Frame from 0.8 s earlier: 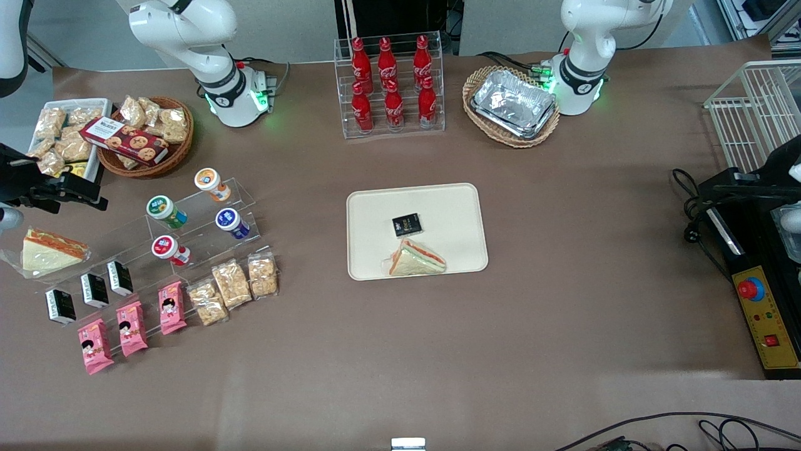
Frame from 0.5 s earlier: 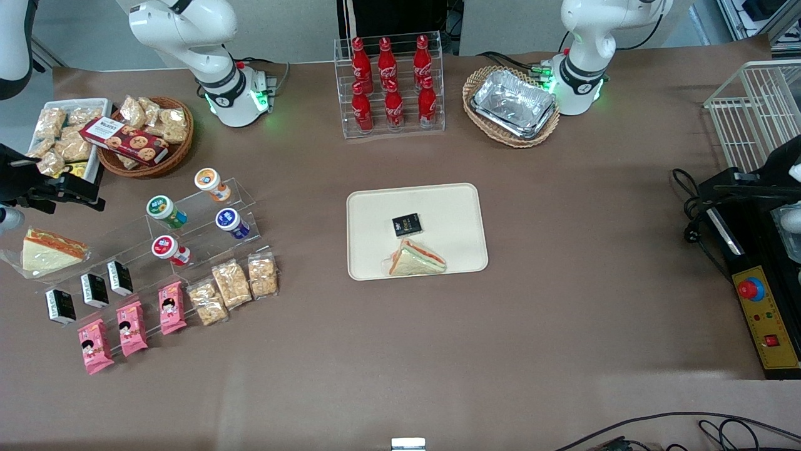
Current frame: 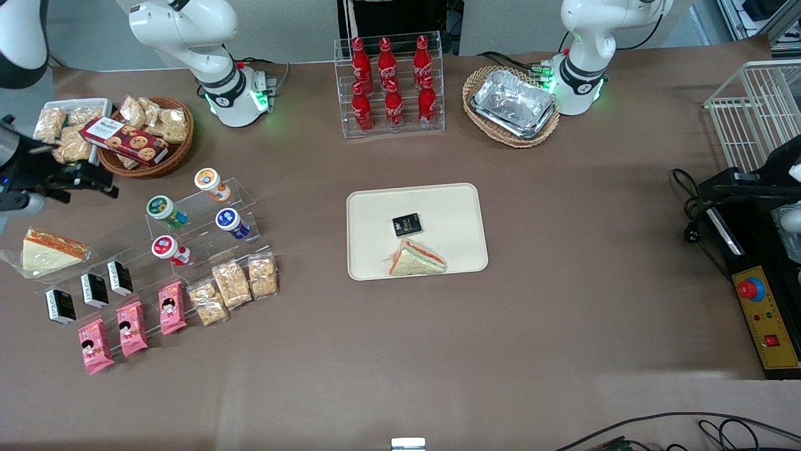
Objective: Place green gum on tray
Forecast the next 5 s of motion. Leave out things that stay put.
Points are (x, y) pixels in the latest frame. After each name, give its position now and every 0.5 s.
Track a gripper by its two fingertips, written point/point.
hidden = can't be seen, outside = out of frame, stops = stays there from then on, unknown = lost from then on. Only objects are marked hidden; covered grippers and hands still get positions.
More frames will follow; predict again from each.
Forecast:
green gum bottle: (166, 212) (166, 212) (166, 212) (166, 212) (166, 212) (166, 212) (164, 211) (145, 205) (157, 166) (264, 153) (335, 179)
gripper: (71, 199)/(115, 194) (94, 167)/(135, 161) (97, 169)/(138, 164) (124, 192)/(161, 188) (137, 209)/(173, 206) (144, 209)/(178, 206) (155, 211)/(176, 209) (125, 198)/(148, 196) (136, 158)/(163, 155) (252, 138)/(279, 140) (322, 171)/(345, 175)

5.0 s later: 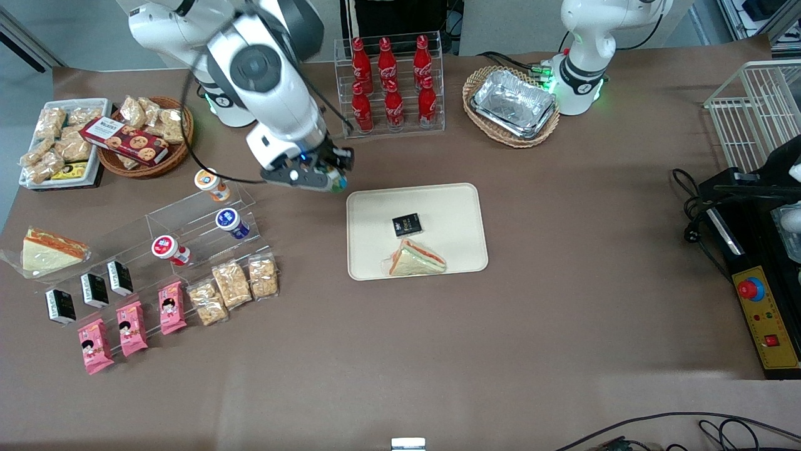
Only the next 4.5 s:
green gum bottle: (334, 178) (348, 208) (360, 206) (368, 204) stops
gripper: (320, 169)/(344, 172) (338, 202)/(358, 205) (352, 201)/(372, 203) (358, 202)/(377, 203) (357, 201)/(380, 203) (340, 203)/(372, 208) (291, 204)/(329, 208) (174, 228)/(218, 227) (76, 218)/(123, 215) (67, 203)/(114, 200)

